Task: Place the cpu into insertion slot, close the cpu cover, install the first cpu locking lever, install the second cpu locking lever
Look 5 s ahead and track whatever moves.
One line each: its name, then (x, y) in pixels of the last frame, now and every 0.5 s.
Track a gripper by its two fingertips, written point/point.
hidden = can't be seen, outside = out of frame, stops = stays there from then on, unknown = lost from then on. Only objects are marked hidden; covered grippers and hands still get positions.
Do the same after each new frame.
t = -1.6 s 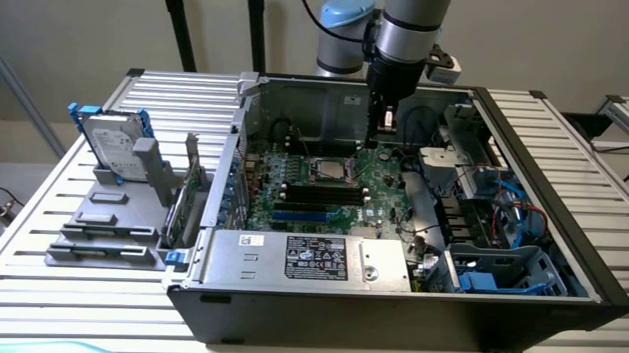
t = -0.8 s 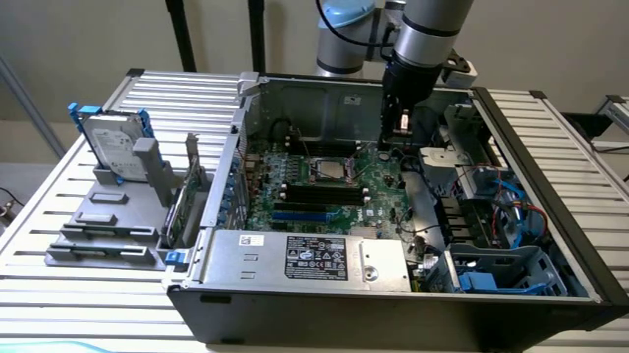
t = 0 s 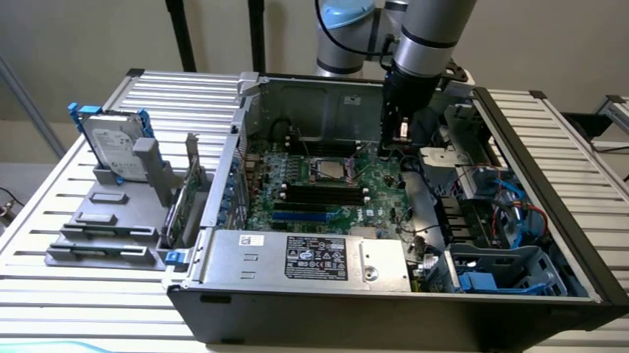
metal cpu cover: (350, 166) (350, 166) (349, 165) (348, 165) (347, 164) (338, 168) (331, 171) stops
gripper: (382, 157)/(382, 157) (380, 160)/(380, 160) (373, 161)/(373, 160) (365, 160)/(365, 160) (358, 160)/(357, 159) (353, 159)/(353, 159) (348, 159)/(348, 159) (341, 160)/(341, 160) (335, 161)/(335, 161) (326, 162)/(326, 162) (315, 162)/(315, 162)

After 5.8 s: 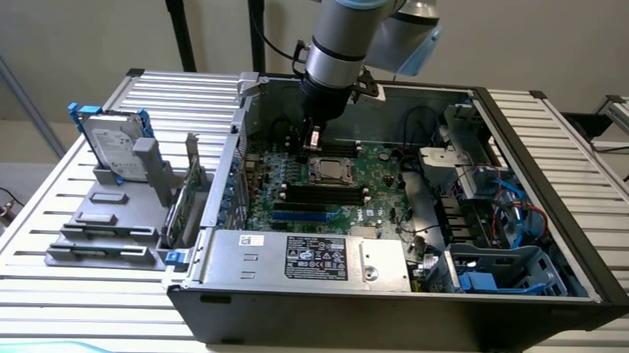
gripper: (301, 162)/(301, 162) (301, 162)/(301, 162) (301, 162)/(301, 162) (300, 162)/(300, 162) (291, 162)/(291, 162) (286, 160)/(286, 160) (286, 159)/(286, 158) (286, 157)/(286, 157) stops

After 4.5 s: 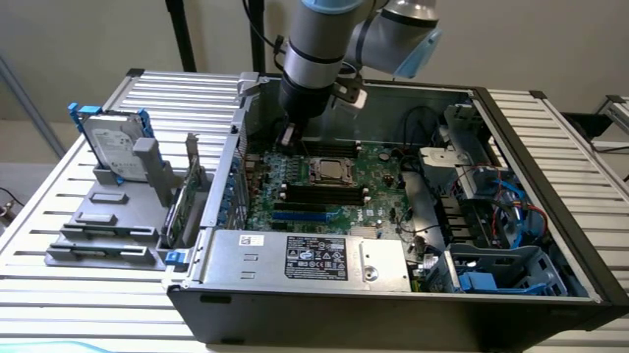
gripper: (288, 155)/(288, 155) (289, 154)/(289, 154) (289, 153)/(289, 153) (288, 150)/(289, 150) (288, 146)/(288, 146) (287, 143)/(287, 142) (287, 139)/(287, 139) (288, 137)/(289, 137) (291, 137)/(291, 137) (294, 137)/(294, 137) (299, 136)/(299, 135)

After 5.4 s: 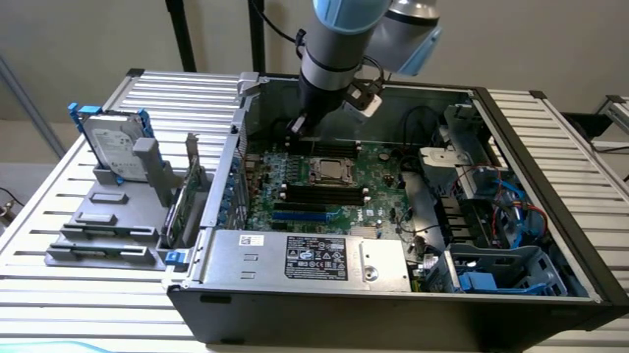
cpu locking lever: (313, 144) (322, 146) (322, 146) (323, 146) (324, 146) stops
gripper: (306, 135)/(307, 135) (316, 136)/(316, 136) (316, 137)/(316, 136) (315, 140)/(315, 140) (313, 144)/(313, 144) (313, 146)/(313, 146) (314, 149)/(314, 149) stops

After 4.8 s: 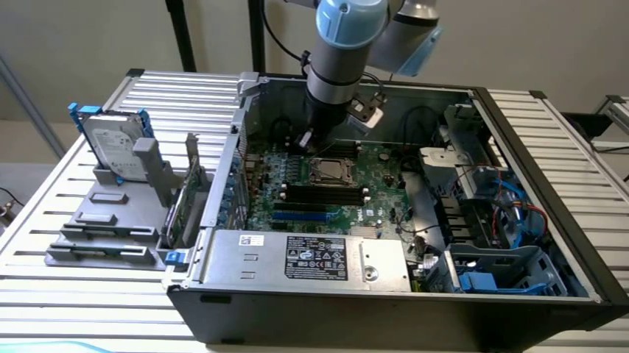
gripper: (313, 153)/(313, 153) (315, 154)/(316, 153) (317, 154)/(318, 154) (320, 155)/(320, 154) (321, 155)/(321, 154) (323, 155)/(323, 155) (325, 155)/(325, 155) (328, 156)/(328, 156) stops

